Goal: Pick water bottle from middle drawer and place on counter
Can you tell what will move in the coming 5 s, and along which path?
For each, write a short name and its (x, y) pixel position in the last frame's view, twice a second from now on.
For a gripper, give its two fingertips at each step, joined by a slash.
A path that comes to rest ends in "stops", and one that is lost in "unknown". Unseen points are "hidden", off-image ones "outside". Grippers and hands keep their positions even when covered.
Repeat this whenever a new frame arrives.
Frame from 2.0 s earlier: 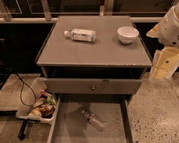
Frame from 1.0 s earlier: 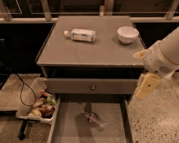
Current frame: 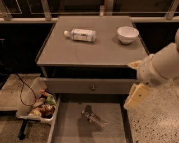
robot gripper with yellow fingers: (125, 108)/(128, 65) (114, 119)/(120, 81) (108, 127)/(116, 94) (107, 127)/(115, 94) (104, 128)/(112, 97) (101, 130)/(108, 100) (98, 133)/(105, 105) (96, 135)/(105, 109) (94, 136)/(105, 111) (93, 137)/(104, 112) (91, 137)/(103, 114)

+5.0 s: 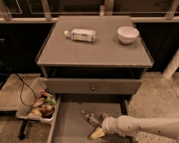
clear water bottle with red-edged label: (95, 121) (94, 120) (92, 121) (92, 121) (93, 120) (99, 117) (107, 113) (109, 99) (110, 91) (112, 87) (114, 79)
robot gripper with yellow fingers: (91, 137)/(103, 114) (90, 138)/(101, 117) (91, 134)/(99, 119) (92, 130)/(99, 120) (94, 129)/(100, 118) (101, 128)/(106, 116) (110, 124)/(114, 111) (114, 111)/(117, 97) (116, 103)/(119, 89) (117, 99)/(121, 85) (120, 91)/(123, 76)

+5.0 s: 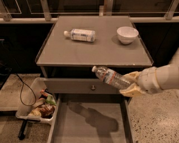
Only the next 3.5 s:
clear water bottle with red-edged label: (114, 79) (117, 66) (114, 54) (108, 44) (102, 41) (98, 43) (97, 44) (96, 44)
robot gripper with yellow fingers: (120, 91)/(123, 76) (123, 79)/(127, 63) (120, 67)/(125, 52) (114, 56)/(119, 42) (107, 52)/(113, 40) (101, 52)/(108, 42) (101, 53)/(108, 43) (100, 54)/(107, 43)

